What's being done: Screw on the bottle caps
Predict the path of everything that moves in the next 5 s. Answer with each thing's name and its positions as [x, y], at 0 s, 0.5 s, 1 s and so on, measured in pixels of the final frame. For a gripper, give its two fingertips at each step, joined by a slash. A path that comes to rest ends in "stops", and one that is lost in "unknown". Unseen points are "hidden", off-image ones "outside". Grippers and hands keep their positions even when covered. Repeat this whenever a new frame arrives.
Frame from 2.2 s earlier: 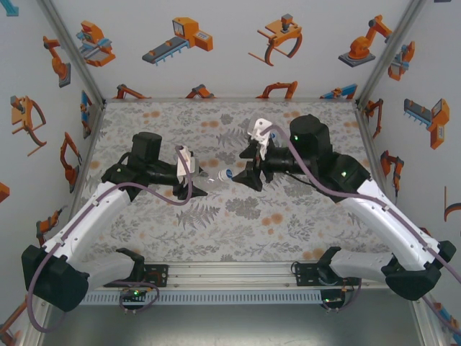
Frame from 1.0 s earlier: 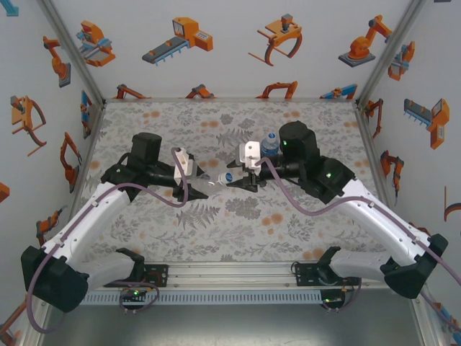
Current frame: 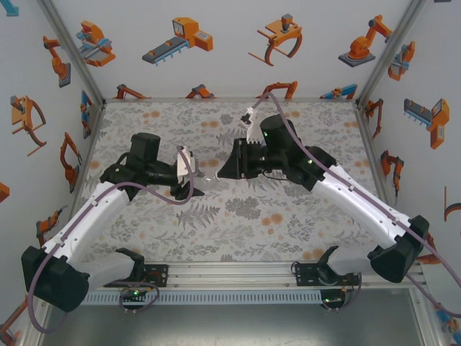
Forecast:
robot's right gripper: [219, 159]/[226, 159] [220, 155]/[231, 156] [227, 179]/[229, 159] [224, 184]/[222, 167] [221, 183]/[220, 169] [220, 180]/[219, 169] [223, 161]/[230, 161] [224, 155]/[234, 157] [226, 167]/[232, 150] [227, 185]/[226, 166] [224, 186]/[222, 170]

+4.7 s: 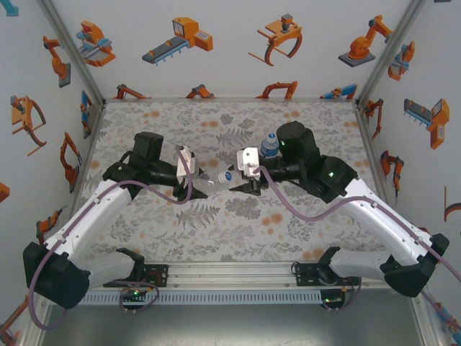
clear plastic bottle: [205, 183] [205, 184] [204, 184] [204, 184] [204, 183] [204, 184] [204, 184] [204, 185] [204, 186] [218, 173] [232, 161]
blue and white bottle cap: [225, 176] [225, 177] [225, 177] [225, 176] [225, 176] [225, 177] [225, 178] [225, 179] [225, 179] [232, 165] [239, 151]
robot's left gripper: [211, 176]/[210, 191] [212, 176]/[210, 192] [212, 177]/[210, 192] [211, 178]/[210, 194] [210, 176]/[209, 191] [211, 175]/[210, 191] [211, 177]/[210, 193] [211, 178]/[210, 193] [211, 178]/[210, 194] [210, 176]/[209, 192] [204, 155]/[209, 184]
robot's right gripper: [225, 187]/[223, 169] [223, 185]/[221, 169] [220, 182]/[219, 169] [219, 179]/[219, 169] [225, 161]/[231, 163] [223, 163]/[232, 154] [223, 186]/[220, 167] [219, 186]/[216, 172] [217, 177]/[218, 167] [221, 162]/[227, 161] [232, 146]/[240, 145]

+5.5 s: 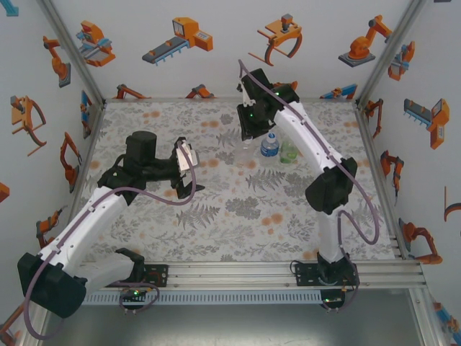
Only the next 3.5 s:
robot's left gripper: [202, 154]/[209, 182] [202, 154]/[209, 182] [203, 154]/[209, 182] [201, 150]/[210, 177] [173, 151]/[194, 164] [143, 165]/[168, 170] [138, 164]/[162, 165] [137, 161]/[160, 161]
robot's right gripper: [242, 126]/[249, 125] [242, 129]/[250, 127] [240, 128]/[250, 126] [252, 115]/[271, 111] [296, 149]/[325, 147] [313, 177]/[339, 179] [313, 166]/[337, 169] [315, 162]/[339, 166]

